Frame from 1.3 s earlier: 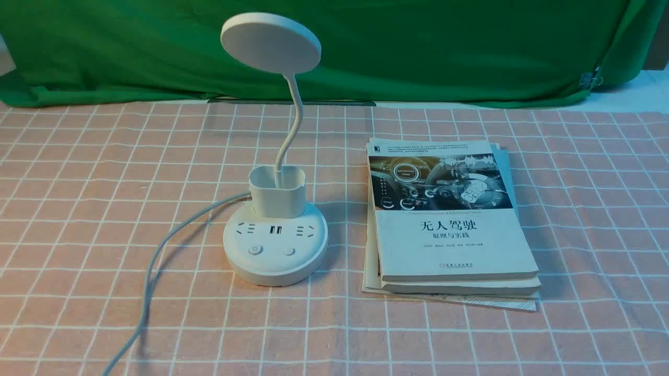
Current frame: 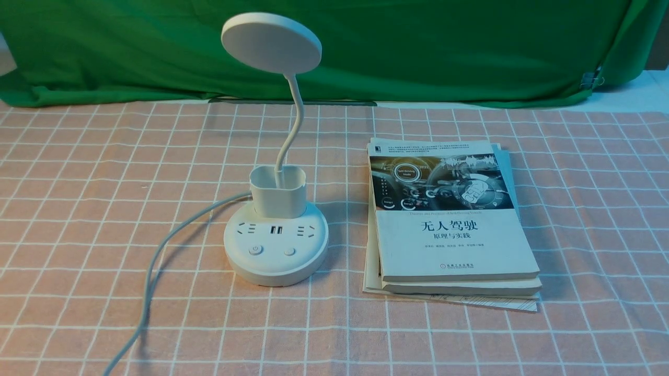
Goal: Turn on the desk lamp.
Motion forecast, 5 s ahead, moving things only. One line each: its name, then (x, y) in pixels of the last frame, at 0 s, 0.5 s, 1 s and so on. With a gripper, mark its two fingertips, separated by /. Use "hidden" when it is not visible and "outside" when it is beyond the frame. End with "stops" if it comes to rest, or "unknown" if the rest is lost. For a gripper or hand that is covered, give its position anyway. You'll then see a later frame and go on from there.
robot's left gripper: outside outside outside (109, 247)/(111, 248) (266, 256)/(268, 257) (293, 247)/(294, 248) (295, 242)/(297, 243) (293, 252)/(294, 253) (291, 251)/(292, 252) (225, 218)/(227, 219) (85, 234)/(87, 235)

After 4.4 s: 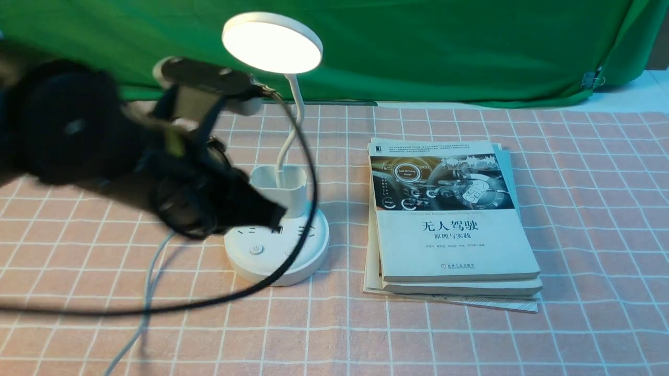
robot's left gripper: (249, 210)/(251, 211) (112, 239)/(115, 240) (31, 232)/(33, 233) outside outside outside/(2, 335) stops

